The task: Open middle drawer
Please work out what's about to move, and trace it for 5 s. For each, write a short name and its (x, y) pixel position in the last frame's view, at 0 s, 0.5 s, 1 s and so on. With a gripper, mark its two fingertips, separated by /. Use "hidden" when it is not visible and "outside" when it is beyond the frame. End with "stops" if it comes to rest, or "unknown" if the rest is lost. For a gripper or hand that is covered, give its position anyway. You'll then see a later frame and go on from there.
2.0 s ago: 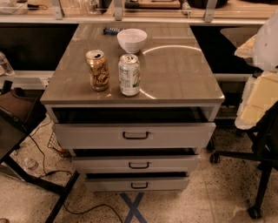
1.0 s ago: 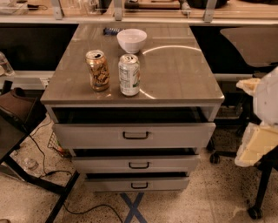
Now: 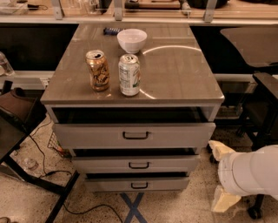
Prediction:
robot gripper: (210, 142)/(216, 210) (203, 148)/(210, 214) (197, 154)/(204, 217) (184, 163)/(192, 221) (165, 168)/(174, 218) (160, 168)/(168, 218) (150, 167)/(159, 214) (142, 165)/(150, 211) (140, 165)/(146, 206) (140, 165)/(145, 201) (140, 169)/(143, 188)

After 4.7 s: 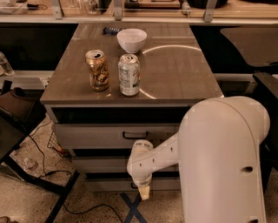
gray drawer with black handle: (136, 162) (136, 166) (136, 168) (136, 169) (136, 169) (136, 169) (136, 170) stops
robot gripper: (140, 166)/(145, 199) (140, 170)/(142, 183) (140, 173)/(141, 178) (140, 174)/(141, 179) (140, 174)/(141, 179) (141, 174)/(142, 179) (142, 175)/(143, 180) (144, 176)/(145, 180) (146, 174)/(147, 179) (147, 172)/(148, 176) (149, 169)/(150, 173)

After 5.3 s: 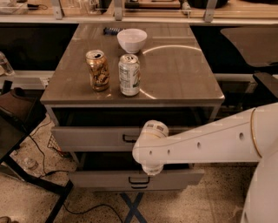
robot gripper: (151, 169)/(152, 173) (153, 176)/(153, 180) (153, 180)/(154, 184) (151, 184)/(152, 188) (148, 186)/(149, 192) (145, 185)/(147, 191) (145, 184)/(146, 190) (145, 184)/(146, 191) (143, 179)/(148, 196) (140, 172)/(150, 203) (138, 165)/(152, 211)

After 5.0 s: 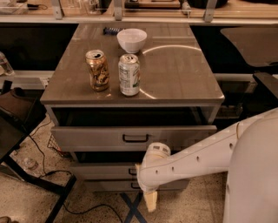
robot gripper: (138, 165)/(152, 211) (138, 166)/(151, 211) (140, 168)/(149, 213) (140, 168)/(147, 213) (140, 169)/(145, 213) (141, 169)/(145, 211) (141, 173)/(142, 204) (141, 183)/(142, 197) (141, 174)/(143, 205) (141, 169)/(145, 213) (141, 168)/(146, 216)

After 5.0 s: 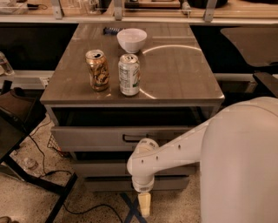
gray drawer with black handle: (136, 165) (136, 165) (136, 165) (136, 166) (136, 169) (136, 174) stops
robot gripper: (141, 168)/(146, 216) (141, 167)/(146, 214) (140, 167)/(146, 212) (141, 169)/(146, 208) (141, 175)/(144, 196) (142, 184)/(144, 191) stops

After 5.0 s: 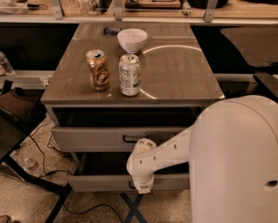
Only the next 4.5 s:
gray drawer with black handle: (136, 174) (136, 174) (136, 174) (136, 171) (136, 168) (136, 168) (136, 175) stops
robot gripper: (142, 184)/(144, 191) (142, 183)/(144, 194) (142, 180)/(146, 203) (142, 176)/(146, 204) (141, 171)/(146, 205) (141, 172)/(146, 203) (142, 184)/(144, 192) (143, 185)/(144, 193) (144, 184)/(146, 191) (146, 184)/(147, 190)

